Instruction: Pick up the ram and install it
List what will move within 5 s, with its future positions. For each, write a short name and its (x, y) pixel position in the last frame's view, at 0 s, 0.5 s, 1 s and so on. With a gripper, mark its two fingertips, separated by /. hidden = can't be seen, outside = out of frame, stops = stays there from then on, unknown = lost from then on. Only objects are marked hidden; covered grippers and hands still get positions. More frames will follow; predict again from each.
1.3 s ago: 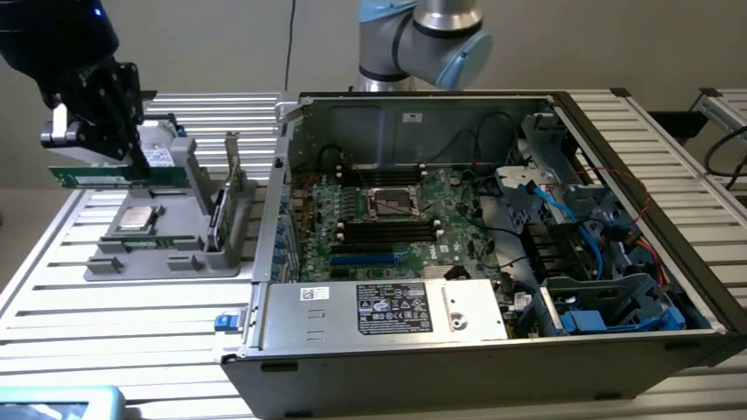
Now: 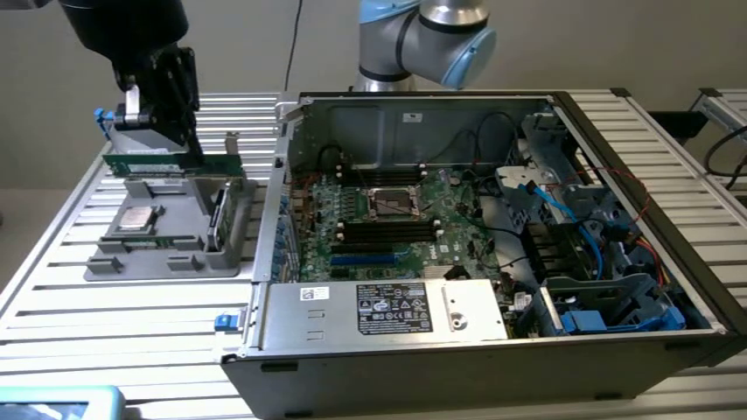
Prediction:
green RAM stick: (174, 166) (197, 165) (220, 165) (243, 164) (266, 163) (289, 164) (312, 164) (334, 164) (357, 165) (377, 164) (391, 160)
gripper: (196, 164)/(196, 166) (220, 163)/(219, 165) (242, 162)/(242, 165) (265, 162)/(265, 164) (288, 162)/(288, 164) (310, 163)/(310, 165) (333, 164)/(333, 166) (355, 164)/(355, 166) (376, 164)/(377, 166) (397, 163)/(398, 165) (412, 159)/(412, 161)

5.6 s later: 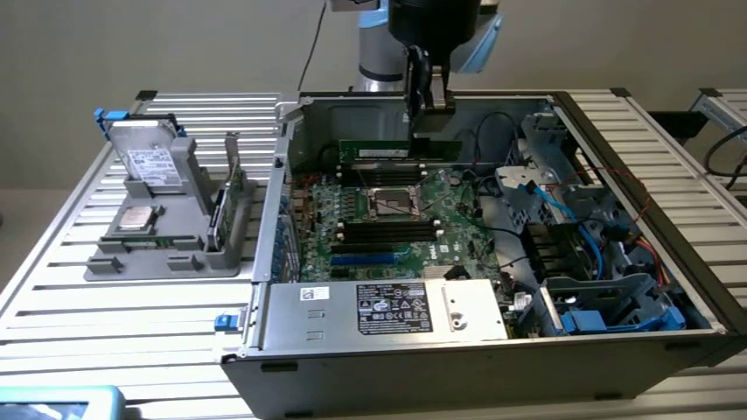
green RAM stick: (400, 150) (399, 148) (399, 146) (398, 144) (397, 142) (396, 145) (395, 150) (394, 155) (393, 161) (393, 166) (392, 170)
gripper: (417, 149)/(418, 150) (415, 141)/(416, 143) (414, 138)/(415, 139) (413, 136)/(413, 138) (411, 139)/(412, 141) (411, 143)/(411, 145) (411, 148)/(411, 149) (410, 153)/(410, 155) (409, 159)/(409, 160) (408, 164)/(409, 166) (407, 169)/(408, 171)

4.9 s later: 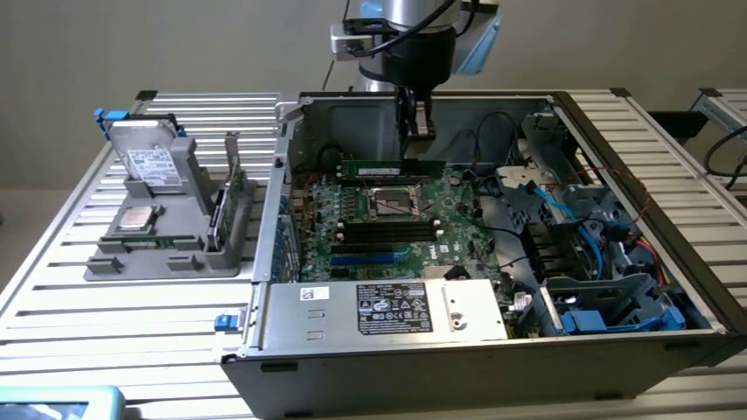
green RAM stick: (392, 169) (392, 175) (392, 181) (392, 187) (392, 192) (392, 196) (392, 199) (392, 204) (392, 208) (392, 211) (392, 214)
gripper: (408, 168)/(408, 170) (407, 173)/(407, 175) (406, 179)/(407, 180) (406, 185)/(406, 187) (405, 191)/(406, 192) (405, 195)/(406, 197) (406, 198)/(407, 200) (407, 202)/(407, 203) (406, 206)/(407, 208) (406, 210)/(406, 212) (406, 213)/(406, 214)

